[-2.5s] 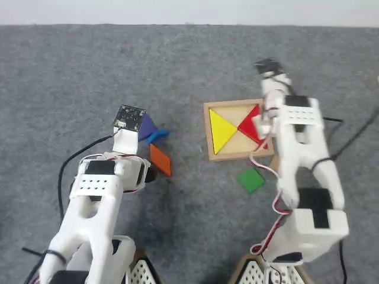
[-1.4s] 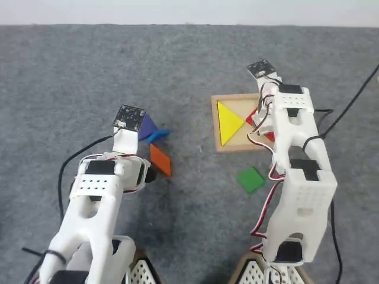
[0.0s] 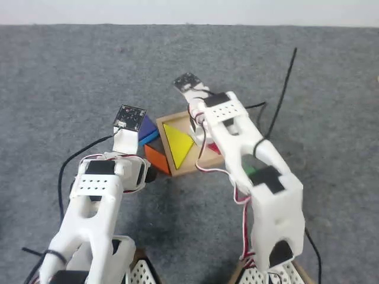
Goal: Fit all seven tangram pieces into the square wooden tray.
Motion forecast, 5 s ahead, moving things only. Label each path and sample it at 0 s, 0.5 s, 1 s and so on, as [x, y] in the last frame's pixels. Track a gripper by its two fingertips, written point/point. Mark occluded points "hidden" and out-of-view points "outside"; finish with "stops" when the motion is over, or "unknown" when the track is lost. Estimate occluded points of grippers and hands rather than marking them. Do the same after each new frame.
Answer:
square wooden tray: [195, 138] [197, 130] [197, 130] [197, 130] [197, 130] [197, 130] [195, 131] [194, 133] stops
large yellow triangle: [178, 144] [179, 134] [179, 134] [179, 134] [179, 134] [179, 134] [178, 136] [177, 138] [177, 139] stops
large red triangle: [211, 135] [211, 125] [211, 125] [209, 123] [206, 121] [207, 121] [205, 122] [202, 123] [202, 124] [204, 126] [205, 128]
right gripper: [203, 143]/[211, 138] [195, 124]/[204, 122] [192, 122]/[202, 122] [189, 121]/[199, 122] [187, 119]/[197, 120] [191, 118]/[200, 118] [188, 120]/[198, 119] [184, 122]/[193, 120] [187, 122]/[196, 120] [192, 121]/[201, 120] [196, 120]/[206, 119]

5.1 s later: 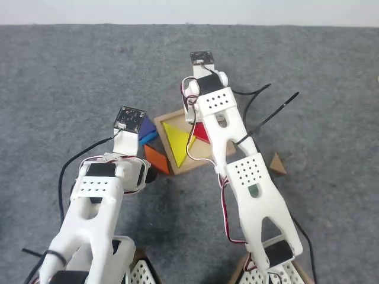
square wooden tray: [195, 135] [192, 138] stops
large yellow triangle: [179, 142] [177, 146] stops
large red triangle: [205, 128] [201, 132] [196, 135] [195, 136] [195, 136] [196, 136] [195, 137] [195, 137] [195, 133] [208, 125] [204, 130]
right gripper: [197, 120]/[207, 119] [191, 118]/[200, 116] [185, 117]/[194, 114] [197, 150]/[205, 145] [201, 159]/[209, 154] [202, 159]/[210, 153] [200, 151]/[208, 146] [198, 151]/[206, 146] [205, 152]/[213, 147] [229, 125]/[237, 121] [224, 133]/[233, 129]

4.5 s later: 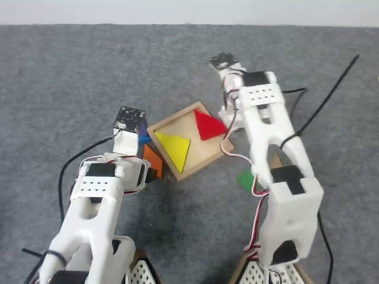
square wooden tray: [190, 140] [190, 140] [190, 138] [190, 138] [189, 139] [194, 139] [207, 138] [212, 141] [209, 146] stops
large yellow triangle: [175, 149] [175, 149] [176, 147] [176, 147] [175, 148] [179, 147] [190, 143] [195, 143] [191, 145] stops
large red triangle: [208, 125] [204, 130] [199, 128] [187, 127] [181, 127] [186, 125] [201, 123] [211, 125] [209, 129] stops
left gripper: [130, 175]/[152, 177] [130, 175]/[152, 177] [130, 175]/[152, 177] [130, 175]/[152, 177] [130, 175]/[152, 177] [130, 175]/[152, 177] [130, 175]/[152, 177] [130, 175]/[152, 177] [130, 175]/[152, 177] [129, 173]/[151, 176] [125, 154]/[147, 156]
right gripper: [229, 125]/[237, 121] [224, 133]/[233, 129] [218, 132]/[227, 128] [207, 124]/[216, 119] [204, 123]/[212, 120] [213, 127]/[222, 124] [227, 131]/[236, 129] [236, 139]/[245, 137] [236, 146]/[245, 145] [241, 147]/[251, 146] [249, 160]/[259, 158]

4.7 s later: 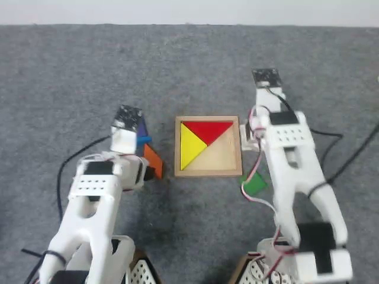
orange parallelogram: [153, 162] [153, 162] [153, 162] [152, 162] [148, 154] [146, 153] [143, 154] [140, 153] [158, 151] [159, 157] [156, 154]
left gripper: [129, 172]/[150, 175] [123, 143]/[145, 144] [137, 151]/[157, 156] [142, 157]/[161, 166] [136, 143]/[155, 151] [138, 143]/[157, 152] [144, 148]/[162, 158] [134, 145]/[149, 151] [154, 142]/[169, 150] [151, 149]/[166, 157] [147, 145]/[162, 153]
right gripper: [247, 148]/[257, 147] [250, 168]/[260, 166] [253, 169]/[263, 167] stops

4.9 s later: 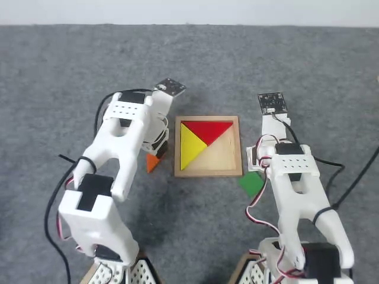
orange parallelogram: [156, 154] [156, 154] [156, 154] [156, 154] [156, 154] [156, 154] [153, 154] [148, 150] [146, 148] [147, 147] [148, 145]
left gripper: [147, 145]/[162, 153] [147, 145]/[163, 153] [144, 141]/[162, 150] [143, 139]/[161, 149] [146, 144]/[163, 156] [152, 149]/[169, 159] [146, 151]/[163, 161] [135, 140]/[151, 149] [134, 136]/[149, 144] [138, 138]/[154, 146] [142, 138]/[157, 145]

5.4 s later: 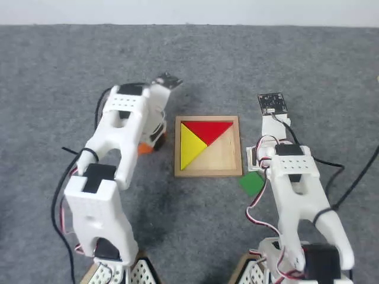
orange parallelogram: [150, 144] [204, 137] [224, 138] [224, 141] [225, 144] hidden hidden hidden [229, 140] [230, 137] [232, 135]
left gripper: [145, 138]/[159, 144] [200, 130]/[213, 137] [219, 128]/[233, 134] [218, 125]/[234, 131] [217, 122]/[235, 128] [214, 136]/[230, 144] [211, 149]/[226, 159] [216, 149]/[230, 159] [217, 138]/[231, 147] [186, 120]/[203, 126] [156, 101]/[175, 105]
right gripper: [253, 168]/[264, 167] [287, 168]/[297, 170] [288, 167]/[298, 169] [287, 168]/[297, 170] [287, 169]/[297, 170] [285, 169]/[295, 170] [283, 169]/[293, 170] [282, 169]/[293, 170] [282, 169]/[292, 171] [281, 170]/[291, 171] [279, 170]/[289, 172]

